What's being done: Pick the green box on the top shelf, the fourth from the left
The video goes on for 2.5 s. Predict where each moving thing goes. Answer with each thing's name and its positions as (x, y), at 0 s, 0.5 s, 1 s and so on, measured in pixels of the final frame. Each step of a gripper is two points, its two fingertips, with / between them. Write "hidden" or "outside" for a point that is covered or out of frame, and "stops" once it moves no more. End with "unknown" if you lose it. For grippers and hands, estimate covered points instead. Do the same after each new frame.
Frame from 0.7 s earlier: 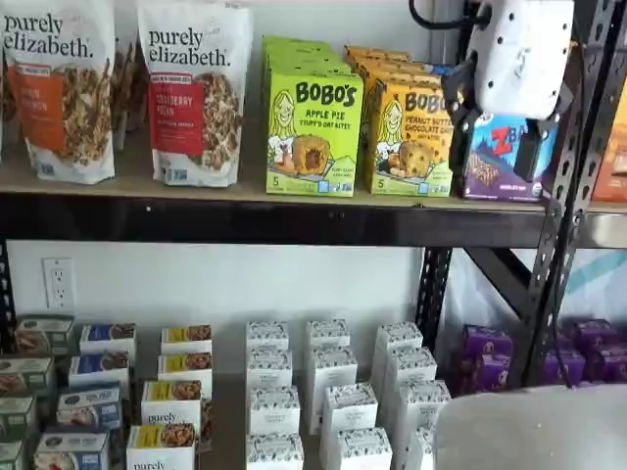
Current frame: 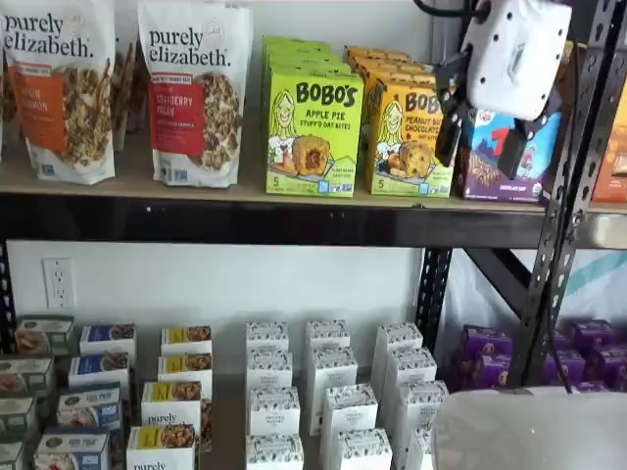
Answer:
white gripper with black fingers: (444, 164)/(507, 176) (428, 149)/(489, 162) (412, 135)/(471, 147) (398, 125)/(458, 137) (387, 115)/(447, 127) (369, 100)/(428, 113)

